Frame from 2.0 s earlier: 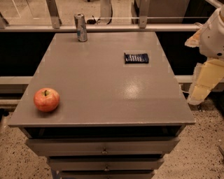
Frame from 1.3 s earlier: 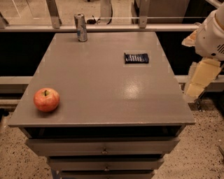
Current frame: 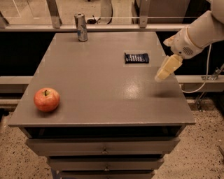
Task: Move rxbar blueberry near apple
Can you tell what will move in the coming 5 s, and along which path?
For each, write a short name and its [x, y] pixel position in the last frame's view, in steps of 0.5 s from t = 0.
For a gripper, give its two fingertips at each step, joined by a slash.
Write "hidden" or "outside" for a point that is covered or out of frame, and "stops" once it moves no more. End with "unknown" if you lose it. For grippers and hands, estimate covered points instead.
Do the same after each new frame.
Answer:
dark blue rxbar blueberry bar: [137, 58] [137, 58] [137, 58] [135, 59] [132, 60] [128, 61] [115, 72] stops
robot gripper with yellow fingers: [157, 80]/[164, 43] [149, 77]/[158, 44] [140, 74]/[153, 46] [134, 71]/[146, 49] [131, 67]/[139, 52] [129, 63]/[132, 56] [127, 60]/[126, 57] [123, 62]/[123, 60] [119, 64]/[120, 60] [115, 67]/[118, 58] [111, 71]/[117, 56]

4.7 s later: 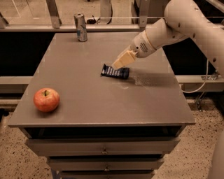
dark blue rxbar blueberry bar: [115, 72] [115, 72] [115, 72] [115, 72] [114, 73] [114, 75] [107, 69] [96, 62] [87, 67] [80, 76] [76, 81]
robot gripper with yellow fingers: [114, 67]/[118, 58] [109, 73]/[117, 55] [104, 79]/[117, 52] [106, 81]/[113, 60] [107, 79]/[111, 66] [108, 78]/[110, 67] [101, 71]/[103, 62] [90, 63]/[92, 55] [82, 65]/[83, 59] [74, 73]/[75, 69] [70, 77]/[70, 74]

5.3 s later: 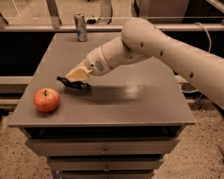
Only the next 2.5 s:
dark blue rxbar blueberry bar: [74, 84] [73, 87] [73, 94] stops
robot gripper with yellow fingers: [68, 79]/[68, 75] [66, 80]/[67, 76] [65, 83]/[67, 75] [63, 91]/[78, 64] [82, 85]/[97, 55] [99, 79]/[113, 47]

